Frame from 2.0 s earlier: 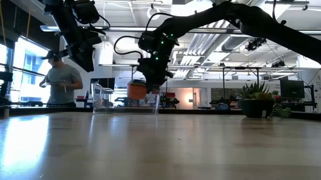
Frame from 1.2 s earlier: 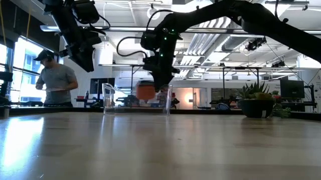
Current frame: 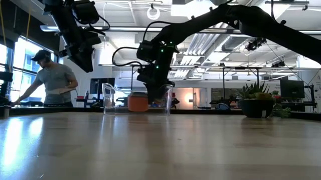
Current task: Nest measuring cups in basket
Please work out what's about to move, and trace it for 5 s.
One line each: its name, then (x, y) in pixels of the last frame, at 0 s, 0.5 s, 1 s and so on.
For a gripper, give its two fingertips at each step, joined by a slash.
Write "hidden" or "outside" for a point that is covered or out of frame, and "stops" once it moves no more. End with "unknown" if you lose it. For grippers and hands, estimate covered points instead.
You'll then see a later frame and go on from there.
robot's left gripper: (89, 71)/(92, 70) (88, 72)/(90, 71) (87, 72)/(90, 71) (87, 72)/(90, 71) (91, 67)/(94, 66) (103, 33)/(103, 30) (83, 19)/(82, 14) (73, 27)/(70, 21) (79, 50)/(77, 46) stops
robot's right gripper: (149, 104)/(153, 104) (149, 104)/(153, 104) (145, 103)/(151, 103) (144, 98)/(152, 99) (144, 72)/(152, 75) (121, 37)/(128, 44) (100, 11)/(110, 24) (111, 2)/(119, 14) outside/(147, 8) outside/(152, 5) outside

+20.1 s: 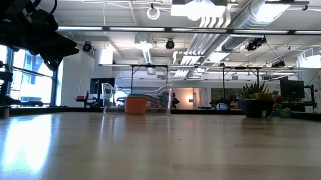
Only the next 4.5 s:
robot's right gripper: outside outside outside (269, 12)/(256, 25) (256, 34)/(249, 46) stops

